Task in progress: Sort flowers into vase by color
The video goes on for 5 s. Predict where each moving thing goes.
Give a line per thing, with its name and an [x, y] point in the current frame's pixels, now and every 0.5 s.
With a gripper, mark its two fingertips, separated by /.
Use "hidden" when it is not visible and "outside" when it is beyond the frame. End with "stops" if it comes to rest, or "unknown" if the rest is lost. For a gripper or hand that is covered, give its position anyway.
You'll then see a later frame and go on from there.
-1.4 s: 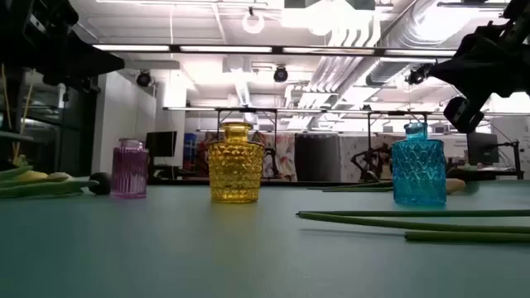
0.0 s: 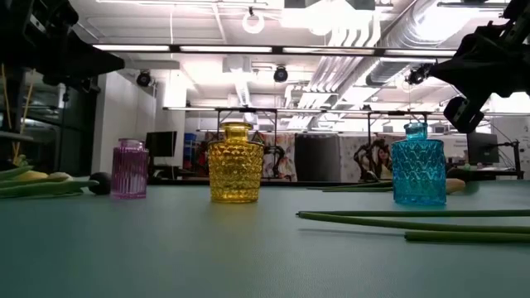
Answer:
robot's left gripper: [124, 65]/[124, 65] [124, 65]/[124, 65] [124, 65]/[124, 65] [124, 65]/[124, 65] [124, 65]/[124, 65] [124, 41]/[124, 41] [137, 16]/[136, 8] [62, 98]/[78, 92] [61, 147]/[73, 151] [42, 184]/[58, 185] [42, 191]/[56, 194]

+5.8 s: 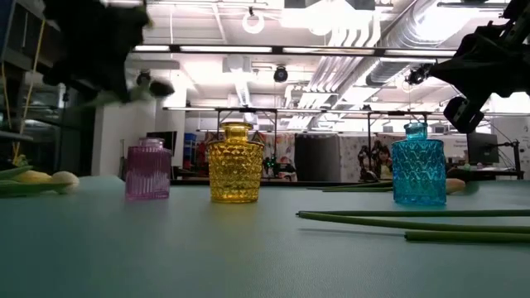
short black tulip: [128, 94] [186, 31] [172, 43] [176, 38] [189, 19] [175, 29] [161, 39] [151, 54] [146, 74] [149, 84] [159, 87]
robot's left gripper: [128, 103]/[128, 103] outside [193, 5]/[193, 5] outside outside [157, 2]/[157, 2] [159, 13]/[159, 13] [164, 30]/[164, 21] [162, 40]/[162, 15] [145, 51]/[149, 30] [109, 65]/[111, 34]

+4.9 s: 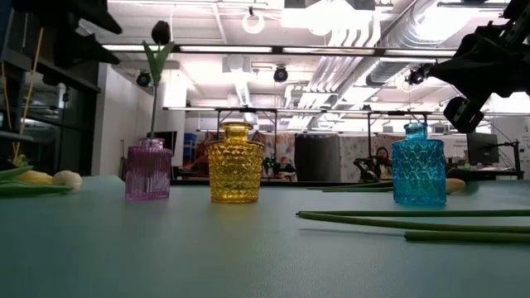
short black tulip: [156, 86] [172, 90] [174, 90] stops
black tulip with green leaves: [406, 186] [406, 186] [406, 186] [406, 186] [406, 186] [406, 186] [405, 186] [400, 169] [368, 101] [341, 49] hidden
robot's left gripper: [119, 63]/[121, 36] [113, 36]/outside [132, 47]/[138, 4] [156, 85]/[170, 53] [163, 115]/[175, 95] [165, 118]/[177, 97] [164, 118]/[178, 96] [164, 118]/[178, 96] [160, 111]/[169, 83] [145, 84]/[153, 50] outside
robot's right gripper: [432, 74]/[432, 74] [431, 74]/[431, 74] [417, 45]/[417, 45] [384, 116]/[384, 116] [395, 155]/[400, 158] [405, 167]/[418, 177] [401, 184]/[411, 193] [397, 167]/[398, 168] [363, 88]/[363, 88] [341, 46]/[341, 46] outside

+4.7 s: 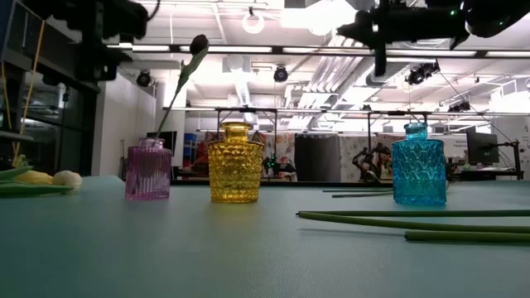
black tulip with green leaves: [335, 36] hidden [171, 46] [169, 48] [167, 51] [170, 53] [176, 56] stops
long-stemmed tulip: [431, 214] [431, 214] [431, 214] [431, 214] [431, 214] [431, 214] [431, 214] [431, 214] [439, 209] [446, 206] [446, 206]
robot's left gripper: [130, 61]/[135, 21] outside outside outside outside outside outside outside outside outside outside
robot's right gripper: [336, 31]/[336, 31] outside outside outside [169, 23]/[169, 23] [163, 24]/[176, 41] [245, 48]/[260, 86] [489, 124]/[453, 152] outside [515, 86]/[513, 86] [485, 63]/[484, 67]

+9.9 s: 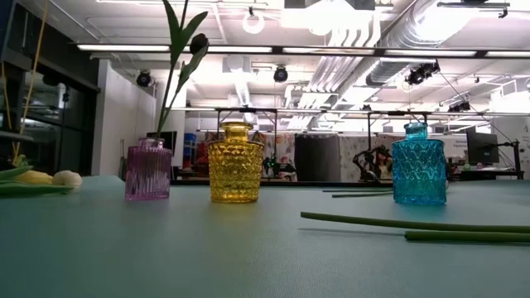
black tulip with green leaves: [176, 56] [176, 58] [177, 59] [177, 59] [177, 59] [177, 59] [178, 59] [178, 60] [178, 60] [180, 63] [186, 75]
long-stemmed tulip: hidden hidden hidden hidden hidden [134, 24] [147, 35] [153, 50] [156, 50] [149, 51] [127, 51]

